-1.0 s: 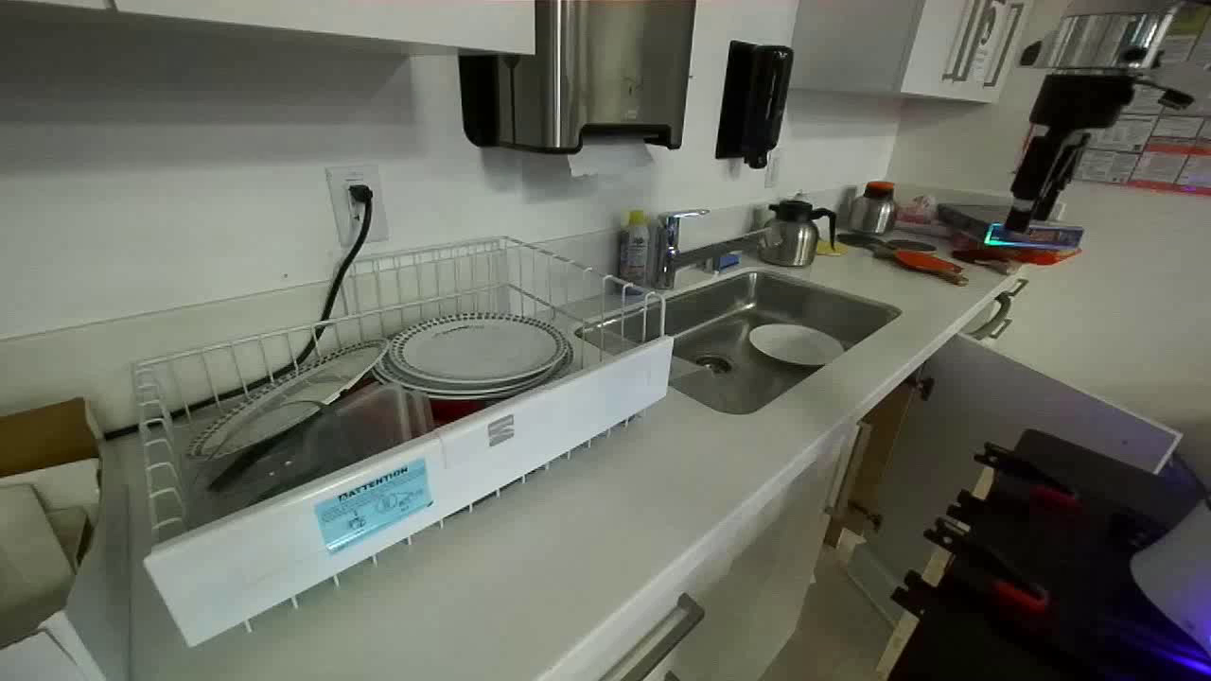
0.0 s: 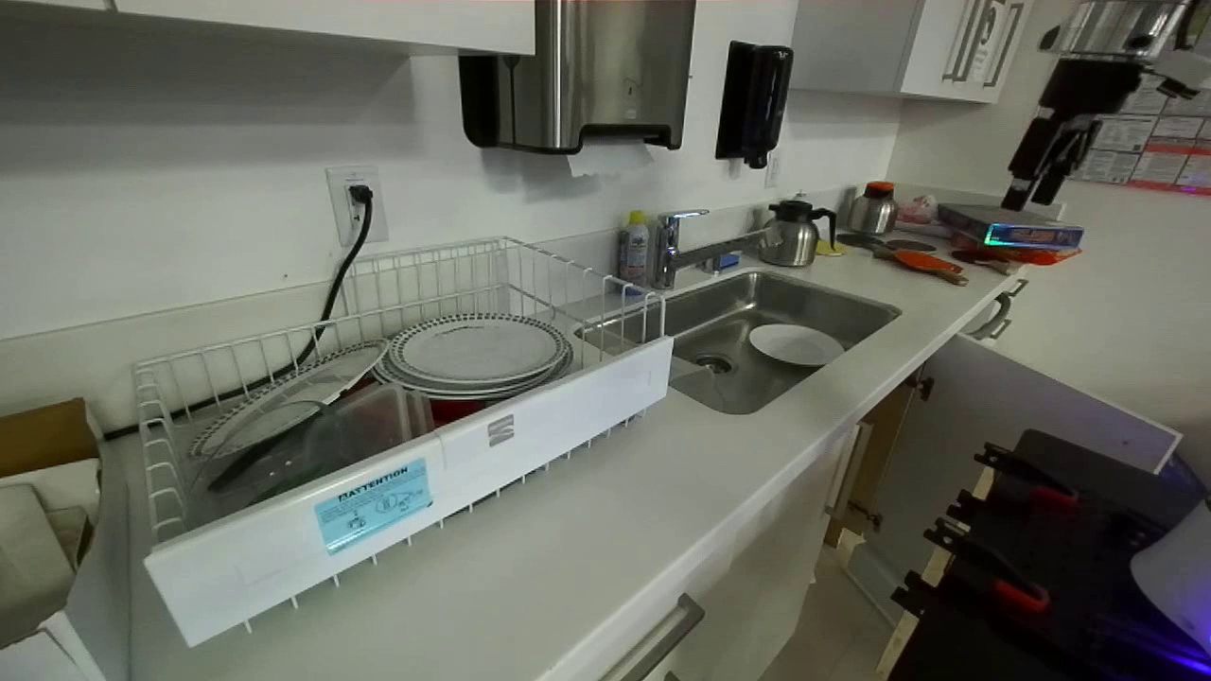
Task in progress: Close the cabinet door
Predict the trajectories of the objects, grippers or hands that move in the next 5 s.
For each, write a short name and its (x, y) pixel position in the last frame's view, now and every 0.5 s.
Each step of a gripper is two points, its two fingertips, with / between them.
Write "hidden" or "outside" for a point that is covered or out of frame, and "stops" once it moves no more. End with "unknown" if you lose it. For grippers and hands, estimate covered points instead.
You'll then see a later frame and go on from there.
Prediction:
gripper: (1036, 202)/(1011, 208) (1050, 196)/(1006, 197) (1072, 232)/(1019, 233) (1072, 231)/(1018, 232) (1077, 242)/(1018, 239) (1120, 284)/(1056, 278) (1130, 335)/(1069, 322) (1127, 356)/(1068, 342) (1142, 357)/(1090, 344) (1118, 378)/(1100, 373) (1091, 395)/(1090, 395)

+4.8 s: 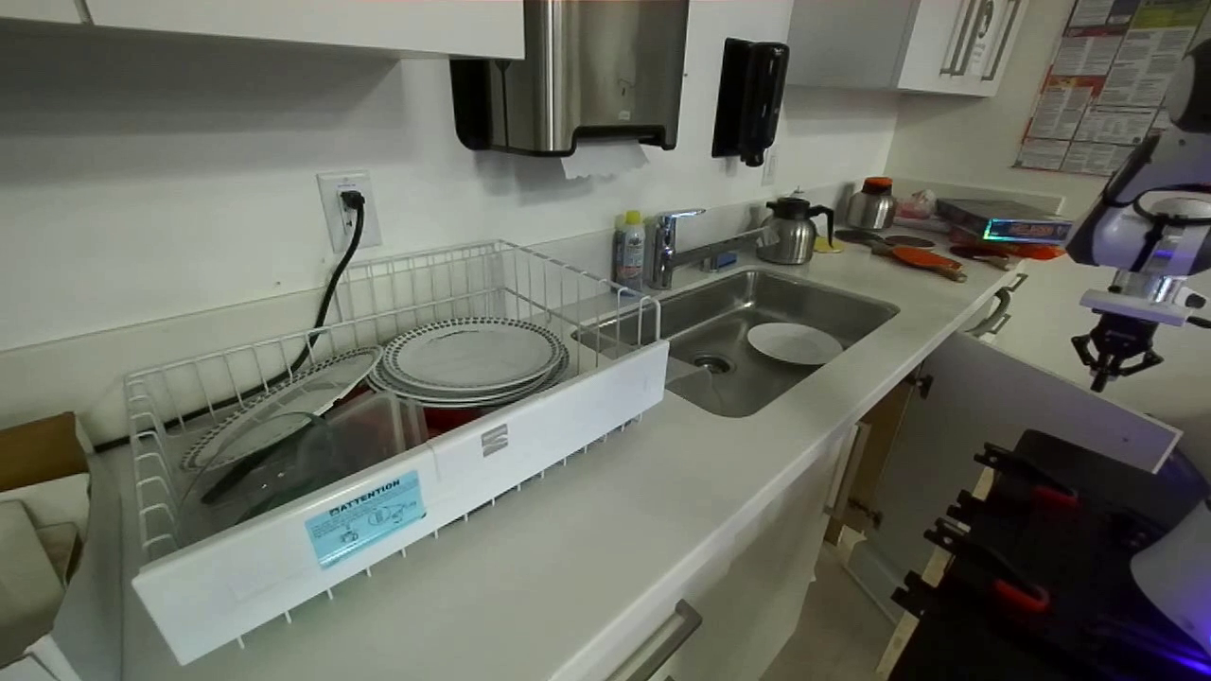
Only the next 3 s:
white cabinet door: (991, 492) (990, 492) (969, 498) (927, 494) (881, 487) (867, 484) (867, 484)
gripper: (1096, 390)/(1096, 390) (1077, 402)/(1077, 402) (1049, 411)/(1048, 410) (988, 412)/(987, 412) (923, 401)/(923, 401) (936, 413)/(936, 413) (1018, 406)/(1017, 405)

